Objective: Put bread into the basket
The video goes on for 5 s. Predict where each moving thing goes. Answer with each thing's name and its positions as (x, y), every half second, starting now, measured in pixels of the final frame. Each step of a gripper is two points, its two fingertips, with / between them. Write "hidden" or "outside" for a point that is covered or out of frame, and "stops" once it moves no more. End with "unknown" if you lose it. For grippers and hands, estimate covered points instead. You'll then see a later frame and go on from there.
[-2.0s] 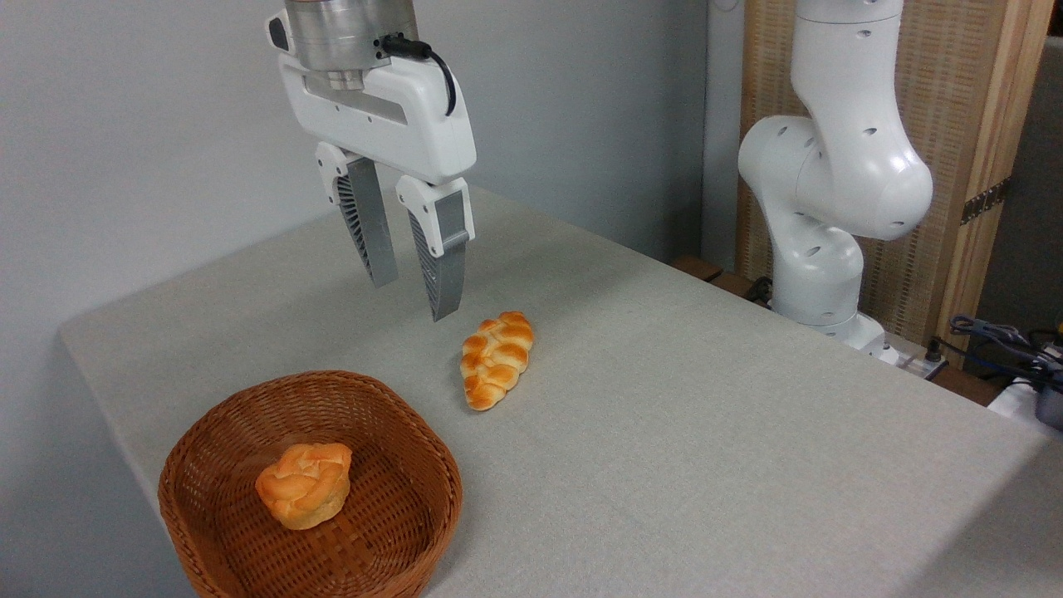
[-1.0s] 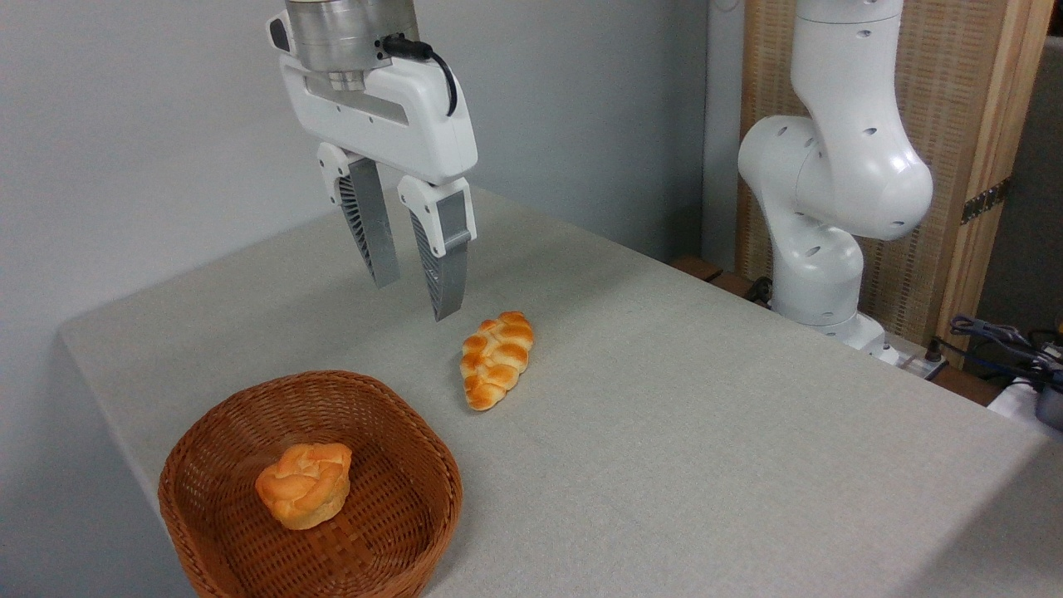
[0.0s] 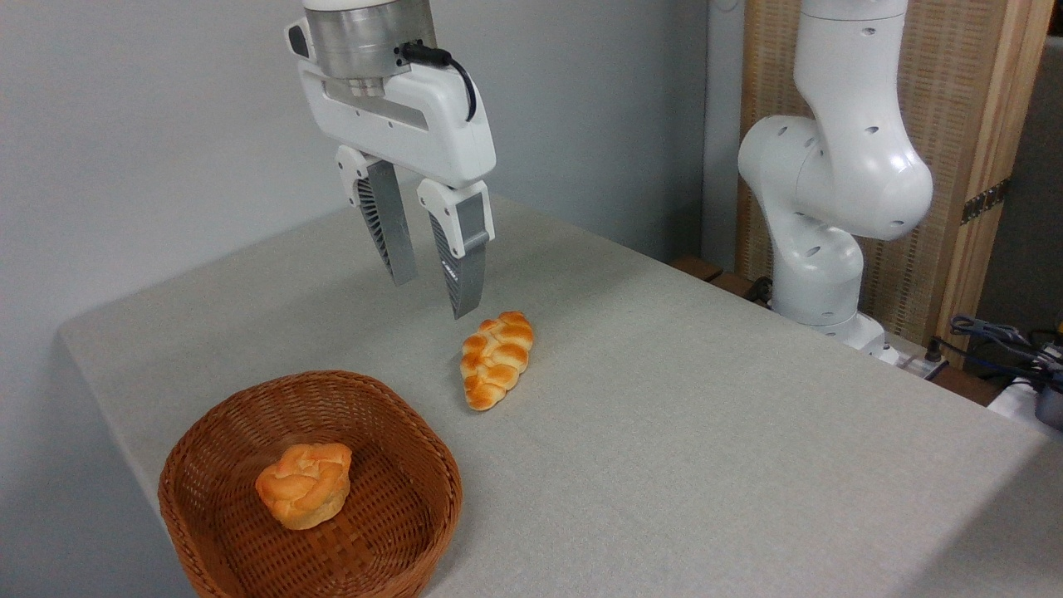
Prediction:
white gripper with gray fingers: (405, 281)/(467, 314) (419, 293)/(483, 319) (433, 306)/(499, 325) (446, 327)/(511, 344) (446, 334)/(513, 352) (459, 340)/(524, 357) (463, 343)/(527, 359) (464, 346)/(527, 361) (459, 348)/(522, 364) (461, 351)/(522, 366) (466, 354)/(525, 367)

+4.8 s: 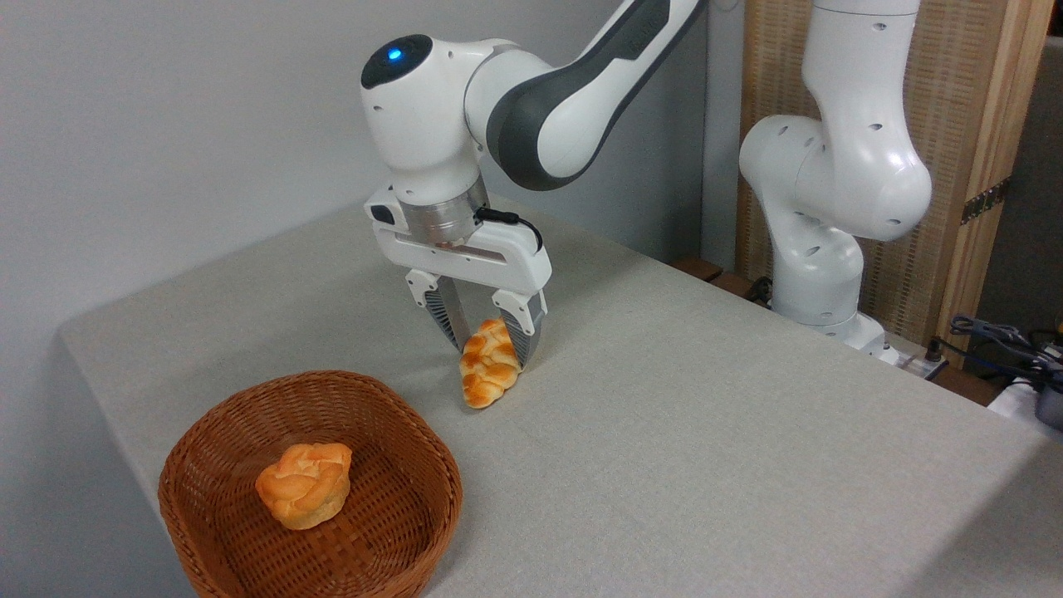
long braided bread: (497, 359) (495, 358) (495, 359) (493, 357) (473, 336) (431, 311) (347, 332) (292, 395) (284, 467) (286, 523) (286, 523)
white gripper with gray fingers: (465, 354)/(525, 367) (469, 354)/(526, 367) (475, 354)/(520, 365) (476, 351)/(510, 360) (457, 328)/(487, 336) (419, 301)/(448, 311) (341, 320)/(369, 337) (287, 382)/(315, 403) (276, 418)/(315, 446) (274, 427)/(327, 462) (261, 410)/(319, 448)

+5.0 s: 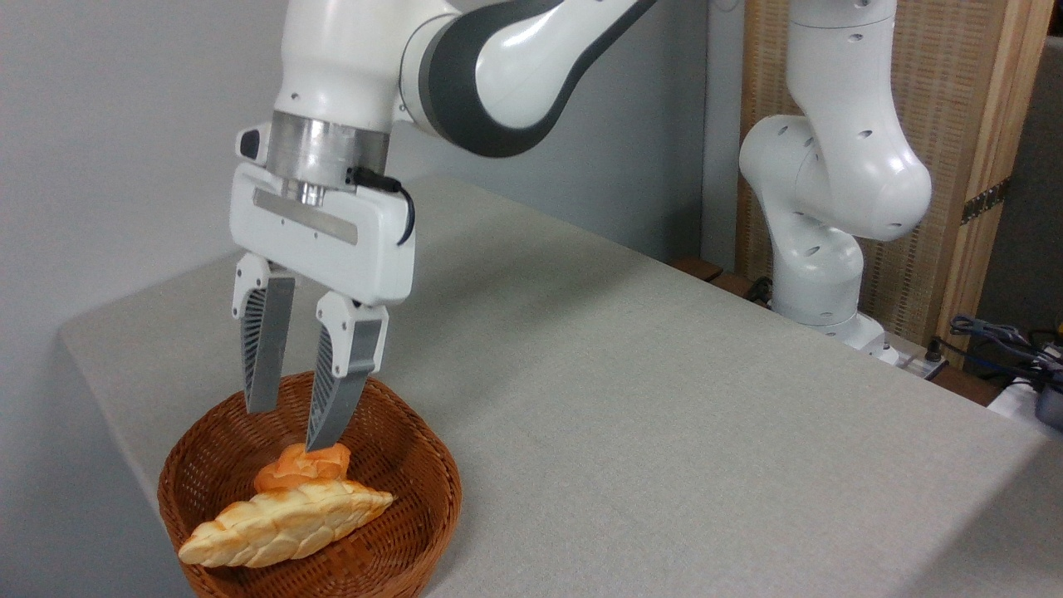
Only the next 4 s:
white gripper with gray fingers: (261, 410)/(319, 448) (317, 350)/(389, 384) (387, 317)/(452, 346) (407, 292)/(467, 322) (423, 294)/(482, 324) (420, 299)/(481, 330) (394, 279)/(455, 309) (380, 287)/(440, 319) (390, 281)/(448, 311)

